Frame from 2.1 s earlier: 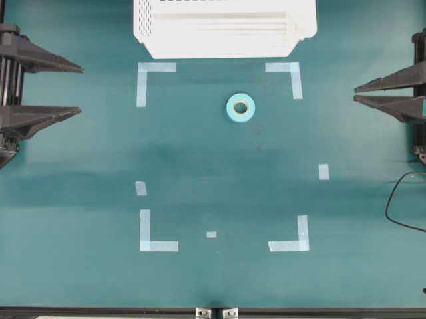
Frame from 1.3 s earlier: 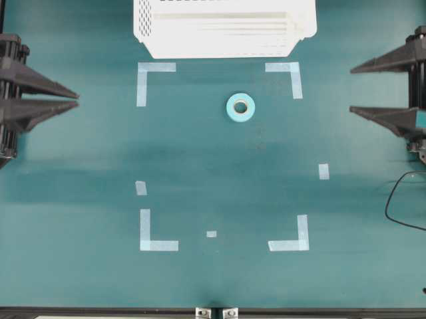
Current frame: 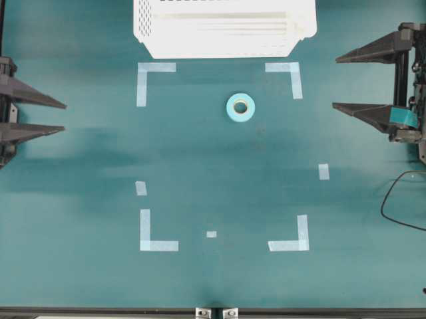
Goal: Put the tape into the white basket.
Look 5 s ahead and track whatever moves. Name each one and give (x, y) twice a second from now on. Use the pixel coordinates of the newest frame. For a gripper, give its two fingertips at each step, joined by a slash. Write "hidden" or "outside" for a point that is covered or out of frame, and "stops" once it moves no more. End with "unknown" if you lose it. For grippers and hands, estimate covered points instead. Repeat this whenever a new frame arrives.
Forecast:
left gripper: (67, 107)/(65, 128) (67, 115)/(66, 128) (64, 119)/(64, 127) (61, 120)/(60, 125) stops
right gripper: (335, 60)/(332, 105) (327, 60)/(322, 103) (316, 62)/(311, 103) (304, 66)/(299, 106) (288, 70)/(283, 108) (272, 74)/(267, 111) (262, 77)/(258, 113) (258, 80)/(253, 115) (256, 84)/(251, 118) (253, 90)/(247, 123) (249, 93)/(244, 126)

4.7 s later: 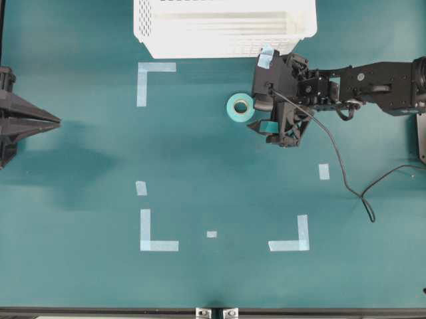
teal tape roll: (240, 108) (240, 108) (240, 108) (240, 108) (240, 107) (240, 102) (241, 95) (243, 86) (243, 65) (245, 25) (247, 2)
right gripper: (252, 92)/(246, 126) (248, 94)/(242, 126) (245, 94)/(239, 125) (243, 94)/(237, 124) (241, 93)/(235, 122) (241, 87)/(235, 117) (242, 80)/(236, 111) (242, 69)/(237, 103) (242, 47)/(236, 82) (245, 13)/(237, 42) (246, 0)/(237, 15)

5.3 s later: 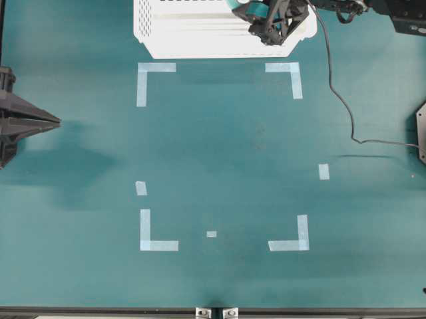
teal tape roll: (241, 0) (240, 16) (240, 29) stops
left gripper: (61, 120)/(60, 125) (61, 120)/(60, 125) (61, 120)/(60, 125) (61, 120)/(60, 124) (61, 119)/(60, 124) (61, 118)/(60, 123) (61, 116)/(60, 121) (61, 115)/(60, 120) (61, 114)/(61, 119) (61, 111)/(61, 116) (61, 109)/(61, 114)
right gripper: (240, 0)/(232, 11) (240, 0)/(230, 13) (240, 6)/(231, 22) (248, 39)/(242, 63) (255, 71)/(252, 104) (275, 91)/(275, 130) (316, 89)/(316, 130) (348, 93)/(348, 133) (367, 98)/(367, 136) (366, 102)/(366, 139) (367, 103)/(367, 140)

